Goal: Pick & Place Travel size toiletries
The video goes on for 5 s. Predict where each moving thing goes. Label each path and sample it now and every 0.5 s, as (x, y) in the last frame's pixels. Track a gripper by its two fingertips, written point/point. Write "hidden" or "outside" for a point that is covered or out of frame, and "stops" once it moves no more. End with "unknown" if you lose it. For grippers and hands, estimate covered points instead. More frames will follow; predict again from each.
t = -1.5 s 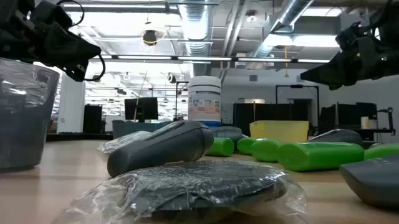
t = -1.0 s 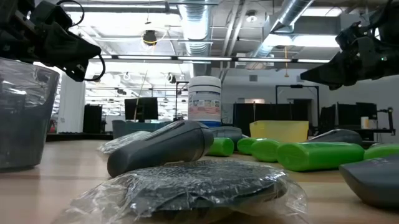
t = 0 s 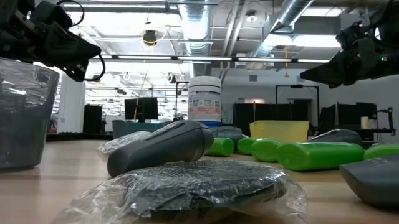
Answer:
gray bottle: (161, 148) (161, 148) (161, 148) (161, 148) (161, 148) (161, 148) (158, 148) (146, 148) (128, 147) (115, 131) (124, 50)
robot's left gripper: (99, 52)/(99, 52) (101, 28)/(101, 28) (101, 3)/(101, 3) outside (202, 45)/(203, 21) (224, 69)/(239, 43) (212, 120)/(231, 107) (181, 151)/(196, 150) (170, 161)/(181, 158) (175, 159)/(185, 155) (200, 67)/(208, 50)
robot's right gripper: (300, 77)/(300, 77) (299, 70)/(299, 70) (299, 69)/(299, 69) (299, 68)/(299, 68) (299, 68)/(299, 68) (299, 69)/(299, 69) stops

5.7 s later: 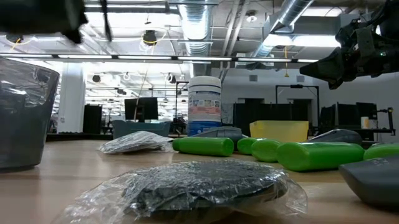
gray bottle: (26, 16) (9, 89) (10, 117) (11, 134) stops
gray bottle: (335, 139) (335, 139) (335, 139) (335, 139) (335, 139) (335, 139) (335, 141) (303, 121) (228, 43) (208, 0) (207, 0)
robot's left gripper: (76, 49)/(64, 27) (25, 112)/(7, 103) (27, 112)/(4, 101) (65, 76)/(53, 53) (103, 10)/outside (104, 5)/outside (103, 4)/outside (107, 4)/outside outside outside outside
robot's right gripper: (300, 71)/(300, 71) (300, 71)/(300, 71) (299, 69)/(299, 69) (298, 54)/(296, 61) (300, 83)/(295, 88) (341, 139)/(321, 134) (344, 157)/(329, 150) (318, 141)/(308, 136) (214, 35)/(211, 38) outside outside

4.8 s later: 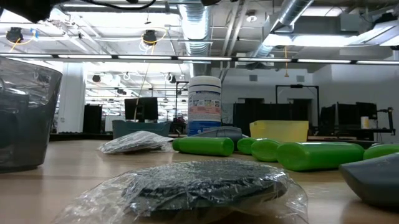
gray bottle: (207, 0) (207, 0) (207, 0) (207, 0) (207, 0) (207, 1) (205, 3) (118, 17) (9, 34) (3, 62) (2, 99)
robot's left gripper: outside outside outside outside outside outside outside outside (51, 26)/(28, 5) outside outside
robot's right gripper: outside outside outside outside outside outside outside outside/(197, 7) (205, 5)/(200, 16) (212, 23)/(208, 33) (235, 86)/(238, 86)

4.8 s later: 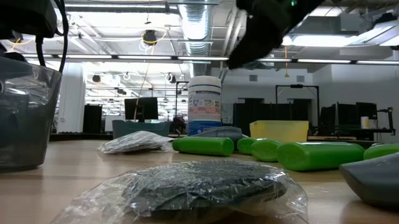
gray bottle: (2, 93) (2, 107) (3, 115) stops
gray bottle: hidden hidden hidden (225, 134) (218, 113) (206, 63) (193, 14) (192, 12) (192, 11) (193, 9) (186, 14)
robot's left gripper: outside outside (23, 67)/outside (38, 60)/(3, 15) (68, 48)/(41, 9) (122, 15)/outside outside (179, 5)/outside outside outside outside
robot's right gripper: (227, 65)/(230, 69) (236, 126)/(239, 117) (235, 148)/(235, 140) (235, 147)/(235, 143) (230, 137)/(230, 135) (210, 77)/(211, 78) (200, 24)/(200, 27) (199, 21)/(198, 24) stops

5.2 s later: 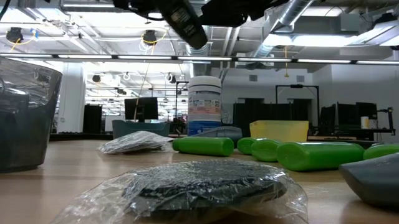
gray bottle: (182, 17) (114, 33) (47, 49) (9, 73) (9, 111) (12, 121) stops
gray bottle: (217, 137) (217, 137) (217, 137) (217, 137) (217, 137) (217, 137) (217, 137) (216, 137) (216, 137) (210, 112) (201, 74)
robot's left gripper: outside (122, 5)/outside (6, 36)/outside (22, 76)/outside outside outside (30, 39)/outside (72, 7)/outside (75, 4)/outside (94, 9)/outside outside
robot's right gripper: (202, 12)/(198, 22) (220, 42)/(215, 47) (220, 47)/(217, 52) (221, 48)/(218, 53) (221, 48)/(218, 53) (225, 62)/(224, 66) (215, 125)/(216, 119) (220, 144)/(218, 137) (214, 149)/(214, 142) (214, 138)/(213, 133) (202, 33)/(202, 36)

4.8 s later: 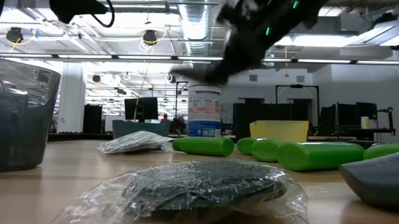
gray bottle: (201, 74) hidden hidden hidden hidden hidden hidden hidden hidden hidden (29, 53)
robot's left gripper: (107, 8)/outside outside outside outside outside outside outside outside outside outside outside
robot's right gripper: (206, 81)/(207, 80) outside outside outside outside outside outside outside outside outside outside/(224, 4)

